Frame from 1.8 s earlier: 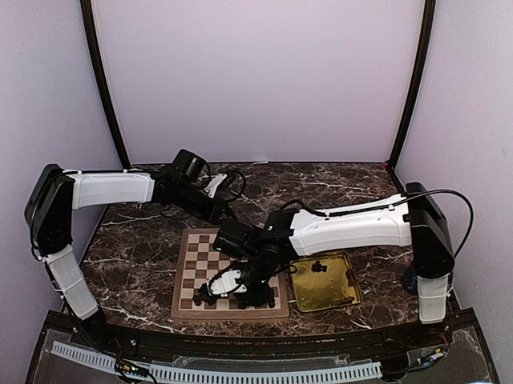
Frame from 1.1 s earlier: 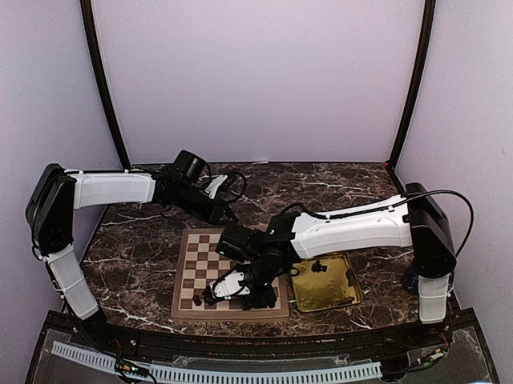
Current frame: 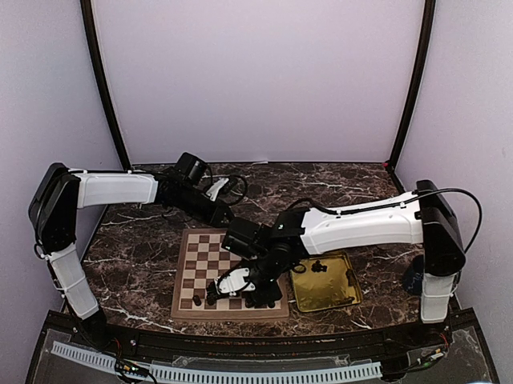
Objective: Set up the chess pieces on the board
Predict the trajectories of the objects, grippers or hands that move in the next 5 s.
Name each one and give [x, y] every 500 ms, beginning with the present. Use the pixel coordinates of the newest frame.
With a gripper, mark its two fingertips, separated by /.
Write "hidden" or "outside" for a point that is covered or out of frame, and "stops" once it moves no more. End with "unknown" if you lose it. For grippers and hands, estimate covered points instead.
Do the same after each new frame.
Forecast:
dark chess piece: hidden [274, 206] [262, 217] [262, 225] [262, 243] [268, 254] [280, 258] [285, 260] [285, 260] [285, 259] [274, 249]
dark chess pawn: [320, 268] [320, 268] [320, 268] [320, 268] [320, 268] [320, 268] [320, 268] [320, 268] [320, 268] [321, 267] [309, 264]
dark chess pawn: [317, 265] [317, 265] [317, 265] [317, 265] [317, 265] [317, 265] [317, 265] [317, 265] [317, 265] [317, 264] [306, 261]
robot's left gripper: [234, 224]/[237, 225] [237, 220]/[240, 219] [250, 211]/[252, 209] [246, 225]/[250, 225] [244, 255]/[251, 259] [242, 249]/[251, 256] [237, 241]/[246, 248] [237, 237]/[247, 243] [236, 236]/[246, 242] [234, 237]/[244, 243] [230, 233]/[241, 238]
robot's right gripper: [250, 305]/[246, 293] [270, 211]/[274, 199] [259, 219]/[263, 213] [262, 224]/[266, 217] [270, 222]/[274, 214] [272, 224]/[276, 215] [293, 249]/[294, 238] [295, 264]/[293, 251] [283, 261]/[282, 250] [281, 261]/[281, 255] [272, 250]/[272, 245]

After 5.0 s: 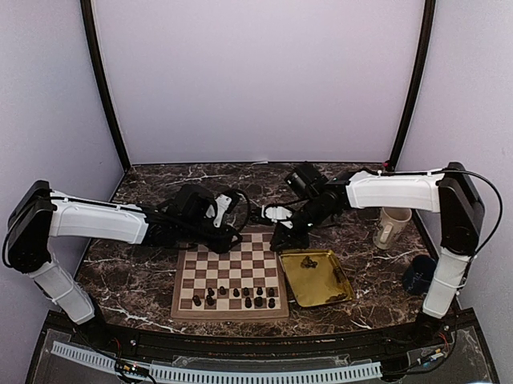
gold metal tray: [316, 278] [305, 278] [313, 278] [318, 279] stops
dark chess piece: [274, 249] [261, 253] [273, 251] [269, 251] [266, 254] [265, 254] stops
dark chess pawn: [309, 264] [302, 261] [316, 261] [324, 262] stops
dark chess pawn: [306, 261] [299, 258] [312, 258] [320, 256] stops
robot's left gripper: [230, 233]/[241, 238] [219, 228]/[230, 232] [218, 228]/[229, 233] [220, 232]/[231, 236] [220, 232]/[231, 237] [234, 230]/[244, 238] [258, 238]/[266, 248] [262, 247]/[268, 255] [262, 253]/[264, 256] [258, 254]/[260, 256] [256, 251]/[262, 259]
robot's right gripper: [272, 250]/[272, 245] [253, 256]/[253, 252] [274, 248]/[274, 244] [266, 251]/[266, 248] [263, 252]/[264, 246] [276, 221]/[279, 211] [322, 216]/[328, 205] [324, 213]/[330, 201] [324, 217]/[329, 205] [323, 219]/[328, 207] [323, 221]/[328, 210]

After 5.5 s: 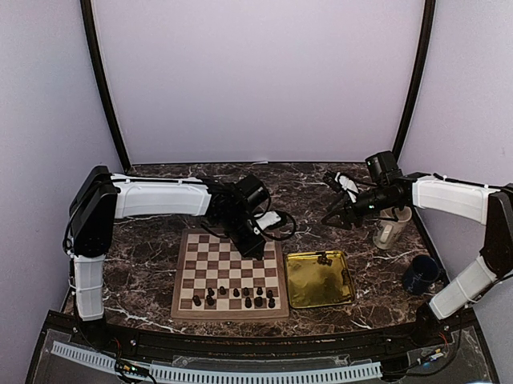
dark chess piece: [260, 256] [234, 270] [209, 284] [184, 297] stops
robot's left gripper: [258, 253]/[261, 257] [225, 254]/[228, 258] [181, 280]/[184, 282] [182, 294]/[186, 296] [182, 297]/[187, 301] [181, 292]/[188, 297] [204, 227]/[217, 238] [249, 208]/[261, 218] [250, 217]/[262, 227] [252, 217]/[263, 227] [268, 220]/[280, 224]
robot's right gripper: [323, 222]/[328, 210] [323, 223]/[327, 212] [323, 224]/[327, 213] [322, 225]/[327, 214] [322, 225]/[326, 214] [322, 225]/[326, 214] [327, 217]/[331, 207] [331, 255]/[334, 246] [329, 263]/[331, 256] [328, 263]/[329, 259] [328, 255]/[329, 252]

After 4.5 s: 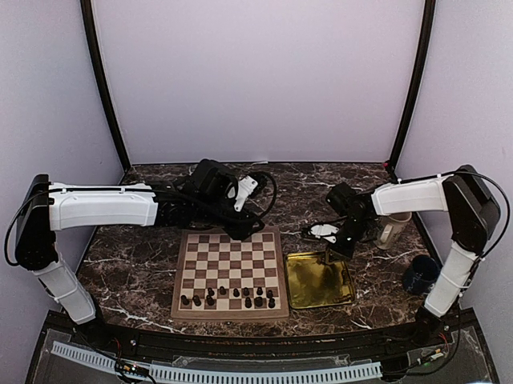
dark chess pawn: [325, 262] [324, 260] [315, 239] hidden hidden [271, 255] [276, 262] stops
robot's left gripper: [252, 217]/[263, 227] [268, 220]/[280, 224] [280, 225]/[289, 225] [219, 195]/[231, 195] [209, 211]/[221, 212] [211, 212]/[223, 214] [227, 219]/[237, 223] [249, 247]/[255, 258] [253, 242]/[258, 253] [241, 239]/[247, 250] [240, 239]/[247, 251]
robot's right gripper: [328, 263]/[329, 259] [328, 255]/[329, 252] [315, 242]/[315, 238] [285, 240]/[283, 236] [276, 245]/[272, 240] [275, 241]/[267, 230] [303, 221]/[301, 210] [304, 237]/[305, 227] [295, 254]/[296, 244] [282, 264]/[282, 252] [282, 269]/[282, 259]

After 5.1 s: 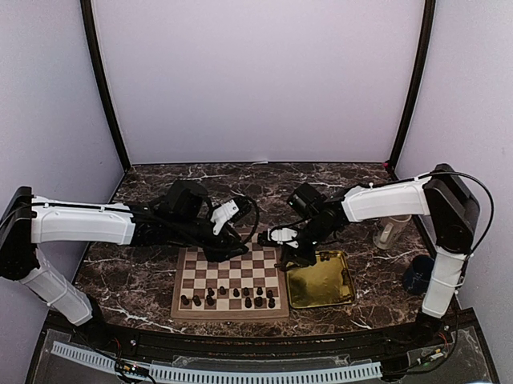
dark chess pawn: [279, 265] [287, 271] [296, 277] [296, 277] [296, 277] [295, 274] [294, 268] [249, 263] [211, 269] [199, 289] [198, 290]
robot's left gripper: [240, 240]/[247, 251] [242, 235]/[250, 244] [255, 233]/[261, 233] [253, 237]/[259, 237] [247, 239]/[255, 241] [246, 237]/[254, 239] [241, 237]/[249, 240] [195, 215]/[207, 217] [167, 202]/[181, 204] [161, 199]/[175, 200] [162, 200]/[176, 202]
robot's right gripper: [283, 270]/[282, 261] [283, 268]/[283, 262] [282, 250]/[282, 245] [299, 263]/[301, 255] [295, 277]/[295, 267] [294, 275]/[295, 273] [295, 267]/[295, 265] [254, 250]/[254, 247] [205, 269]/[205, 266] [201, 290]/[201, 287] [198, 291]/[198, 288]

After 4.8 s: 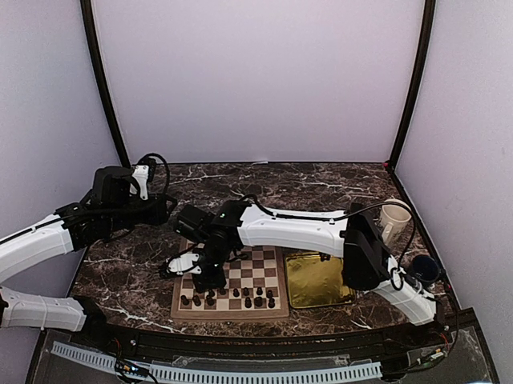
robot's left gripper: [161, 200]/[175, 202] [162, 201]/[176, 202] [163, 202]/[177, 203] [166, 205]/[180, 207] [184, 228]/[196, 230] [230, 220]/[240, 225] [270, 224]/[279, 232] [274, 230]/[283, 238] [272, 229]/[281, 238] [268, 236]/[277, 244] [267, 236]/[276, 245]
robot's right gripper: [199, 291]/[199, 287] [198, 293]/[197, 289] [198, 294]/[197, 285] [194, 281]/[191, 269] [254, 251]/[254, 241] [327, 237]/[330, 229] [349, 231]/[353, 223] [340, 247]/[342, 242] [327, 258]/[328, 253] [322, 262]/[324, 256] [322, 261]/[324, 254]

